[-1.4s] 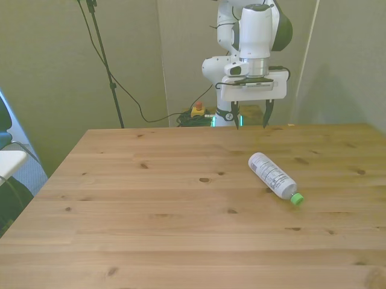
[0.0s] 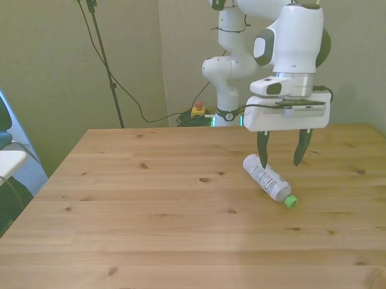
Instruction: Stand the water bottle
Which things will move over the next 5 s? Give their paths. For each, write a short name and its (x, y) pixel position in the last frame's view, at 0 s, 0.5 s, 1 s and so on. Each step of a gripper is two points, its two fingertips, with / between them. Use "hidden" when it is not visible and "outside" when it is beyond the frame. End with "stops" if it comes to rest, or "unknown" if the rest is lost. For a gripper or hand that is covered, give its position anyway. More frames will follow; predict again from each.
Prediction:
clear water bottle with green cap: (268, 179) (268, 179) (268, 179) (268, 179) (266, 179) (263, 177) (265, 166) (257, 174) (240, 203) (237, 226) (243, 242)
gripper: (265, 165)/(295, 163) (279, 191)/(308, 188) (278, 203)/(306, 199) (272, 205)/(301, 203) (274, 204)/(292, 202) (270, 198)/(278, 198) (266, 184)/(275, 186) (255, 165)/(266, 168) (233, 182)/(243, 189) (235, 199)/(245, 207) (243, 215)/(253, 224)

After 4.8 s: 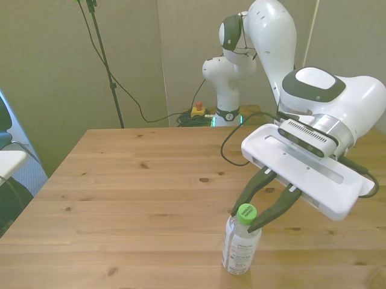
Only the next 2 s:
gripper: (239, 213)/(249, 222) (246, 213)/(256, 222) (240, 209)/(257, 226) (239, 197)/(271, 226) (261, 153)/(298, 172)

